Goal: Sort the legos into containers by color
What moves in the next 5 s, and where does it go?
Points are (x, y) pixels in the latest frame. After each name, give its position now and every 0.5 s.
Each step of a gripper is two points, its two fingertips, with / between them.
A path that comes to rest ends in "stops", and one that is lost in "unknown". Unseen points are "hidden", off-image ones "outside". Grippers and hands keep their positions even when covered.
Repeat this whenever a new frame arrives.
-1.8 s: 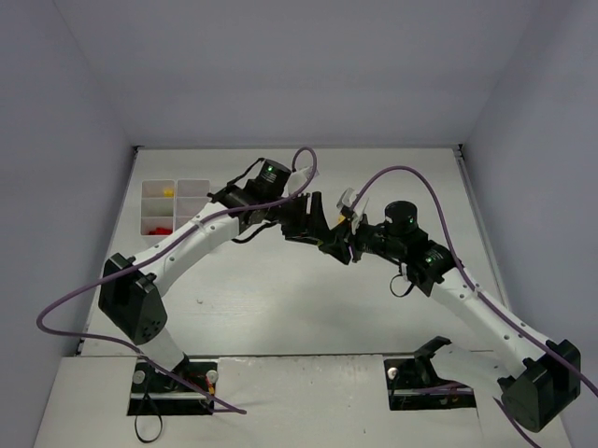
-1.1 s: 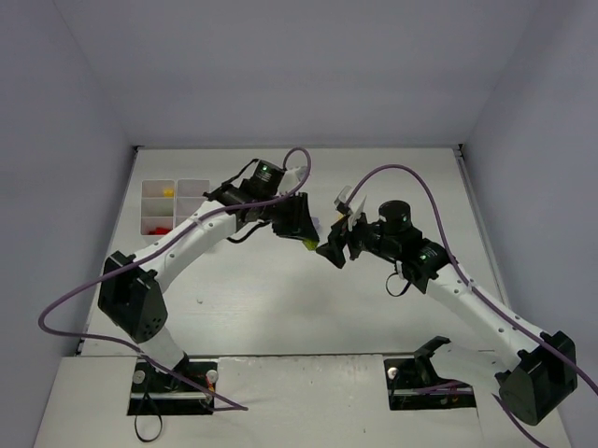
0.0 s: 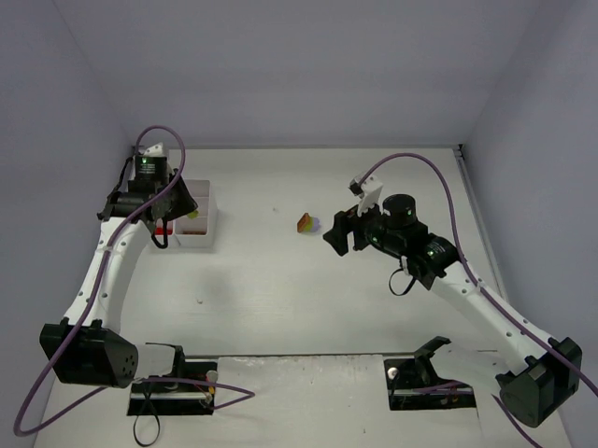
lime green lego brick: (192, 212) (184, 211) (178, 212) (167, 211) (162, 209) (160, 210) (160, 212) hidden hidden hidden hidden
robot's left gripper: (187, 209)/(194, 205) (178, 208)/(186, 204) (171, 208)/(179, 205) (156, 210)/(164, 206) (149, 209)/(156, 204) (157, 206)/(163, 202) (154, 209)/(165, 200) (194, 198)/(208, 192) (217, 228)/(232, 225) (219, 231)/(234, 230) (218, 234)/(232, 233)
robot's right gripper: (325, 235)/(346, 221) (330, 234)/(353, 222) (332, 235)/(357, 224) (333, 235)/(357, 225) (333, 235)/(357, 224) (334, 235)/(358, 224) (335, 233)/(360, 223) (337, 233)/(355, 229) (348, 219)/(368, 219) (325, 225)/(340, 213) (311, 230)/(322, 213)

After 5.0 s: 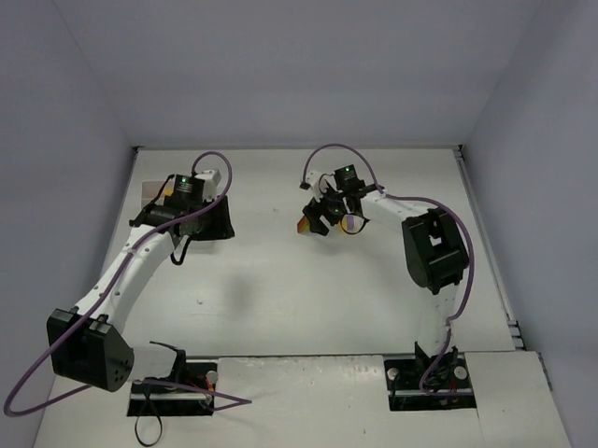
flat brown lego plate: (303, 222) (301, 226) (299, 232) (296, 233) (292, 233) (290, 233) hidden hidden hidden (277, 229) (263, 229)
small lime green lego brick: (308, 224) hidden (303, 235) (300, 236) (296, 238) (293, 239) hidden hidden hidden (280, 231) (266, 230)
robot's left gripper: (218, 234)/(232, 233) (216, 238)/(231, 237) (217, 242)/(232, 241) (243, 240)/(258, 241) (260, 219)/(276, 224) (275, 219)/(290, 228) (284, 223)/(297, 234) (287, 224)/(298, 233) (292, 225)/(296, 229) (277, 220)/(281, 223) (260, 219)/(265, 221)
robot's right gripper: (311, 230)/(322, 213) (305, 240)/(313, 222) (309, 239)/(313, 231) (296, 241)/(300, 232) (295, 248)/(299, 241) (293, 250)/(298, 243) (294, 251)/(299, 244) (294, 252)/(298, 245) (294, 249)/(299, 242) (297, 258)/(302, 251) (315, 255)/(323, 250)

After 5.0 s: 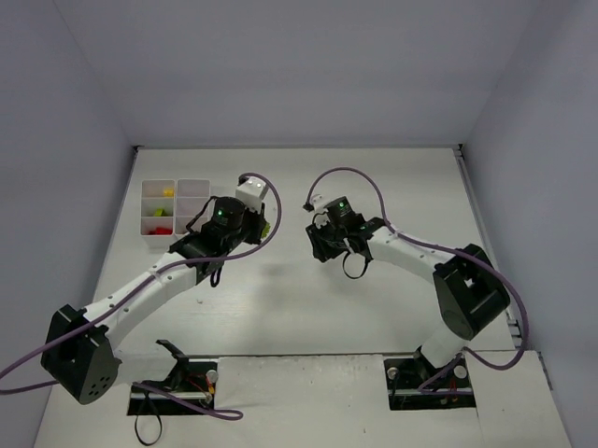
flat brown lego plate: (263, 229) (263, 231) (267, 232) (275, 230) (279, 229) (281, 228) (281, 228) (250, 215) (208, 214) (200, 213) hidden
small lime green lego brick: (265, 230) (264, 232) (271, 234) (279, 232) (284, 231) (287, 229) (293, 233) (307, 242) (315, 240) (318, 239) (321, 238)
robot's left gripper: (260, 220)/(265, 221) (259, 223)/(264, 225) (264, 224)/(269, 225) (274, 221)/(278, 223) (279, 221)/(284, 222) (281, 220)/(286, 221) (280, 220)/(285, 222) (250, 205)/(255, 206) (196, 202)/(201, 200) (185, 210)/(190, 207) (183, 210)/(187, 207)
robot's right gripper: (315, 255)/(323, 250) (316, 267)/(330, 258) (301, 242)/(318, 229) (290, 242)/(304, 226) (283, 241)/(297, 225) (284, 236)/(290, 230) (290, 241)/(296, 234) (305, 250)/(312, 243) (313, 247)/(320, 240) (315, 246)/(323, 239) (318, 244)/(325, 238)

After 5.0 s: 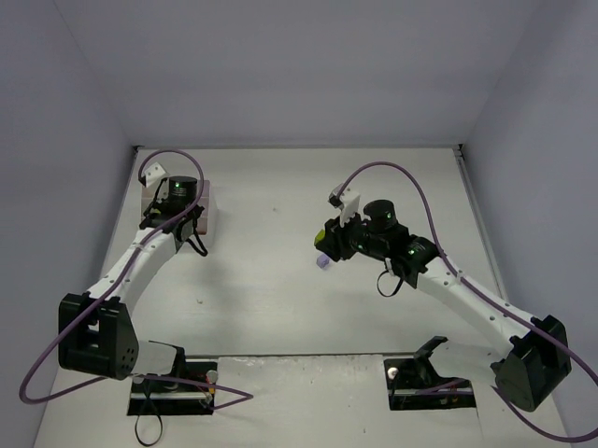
small lime green lego brick: (320, 238) (321, 237) (322, 238) (322, 239) (319, 238) (317, 240) (316, 241) (282, 228) (196, 207) (167, 206) (168, 212)
robot's left gripper: (183, 210)/(187, 207) (182, 211)/(186, 207) (180, 215)/(189, 207) (200, 202)/(219, 189) (296, 212)/(314, 214) (311, 235)/(326, 238) (320, 238)/(325, 239) (292, 224)/(298, 223) (182, 203)/(188, 199) (157, 205)/(163, 199) (152, 208)/(165, 194)
robot's right gripper: (318, 244)/(325, 238) (319, 243)/(327, 237) (320, 245)/(327, 238) (319, 246)/(326, 238) (315, 246)/(321, 236) (316, 245)/(322, 235) (319, 246)/(325, 236) (318, 248)/(336, 224) (320, 244)/(342, 223) (321, 243)/(343, 223) (323, 243)/(346, 226)

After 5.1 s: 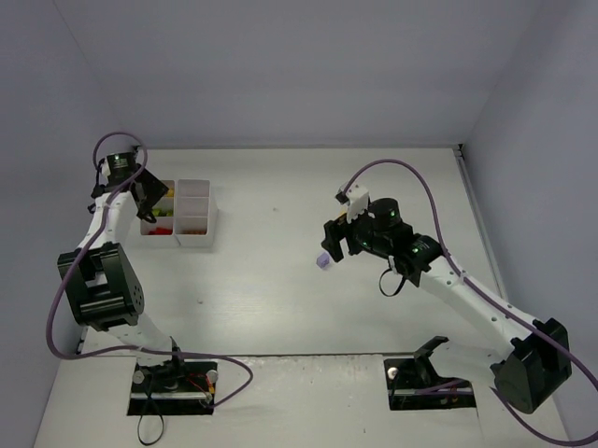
lavender lego brick: (322, 260) (322, 260) (322, 260) (322, 260) (322, 260) hidden hidden (196, 202) (196, 205) hidden hidden
robot's left gripper: (153, 207)/(165, 193) (250, 203)/(272, 202) (316, 247)/(336, 258) (319, 251)/(336, 262) (316, 252)/(322, 256) (238, 188)/(245, 188) (191, 194)/(197, 191) (188, 202)/(194, 200) (188, 203)/(196, 199) (187, 203)/(197, 199) (185, 194)/(196, 189)
robot's right gripper: (323, 243)/(346, 226) (347, 233)/(375, 229) (383, 236)/(411, 244) (385, 239)/(413, 248) (385, 239)/(413, 248) (384, 239)/(411, 248) (382, 239)/(409, 248) (381, 239)/(409, 248) (381, 240)/(409, 248) (381, 240)/(408, 248) (378, 240)/(404, 248)

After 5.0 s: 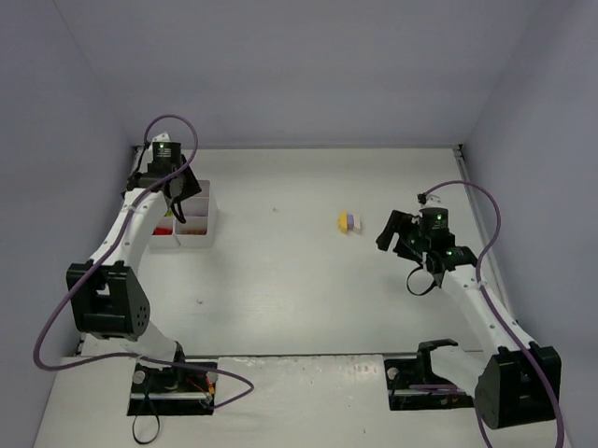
rounded yellow lego brick: (343, 222) (343, 222) (343, 222) (343, 222) (312, 228) (240, 244) (219, 252) (219, 252) (218, 251) hidden (169, 194)
robot's left gripper: (185, 195)/(196, 190) (211, 209)/(223, 207) (215, 219)/(227, 218) (218, 229)/(230, 228) (216, 238)/(228, 237) (219, 239)/(230, 238) (209, 243)/(229, 240) (208, 254)/(227, 248) (215, 251)/(221, 249) (192, 206)/(199, 202) (159, 196)/(166, 192)
robot's right gripper: (379, 240)/(404, 248) (356, 229)/(381, 228) (351, 211)/(369, 193) (354, 228)/(366, 207) (347, 233)/(355, 215) (343, 237)/(350, 226) (335, 248)/(344, 239) (337, 255)/(348, 247) (338, 257)/(349, 250) (338, 254)/(349, 247) (338, 252)/(349, 245)

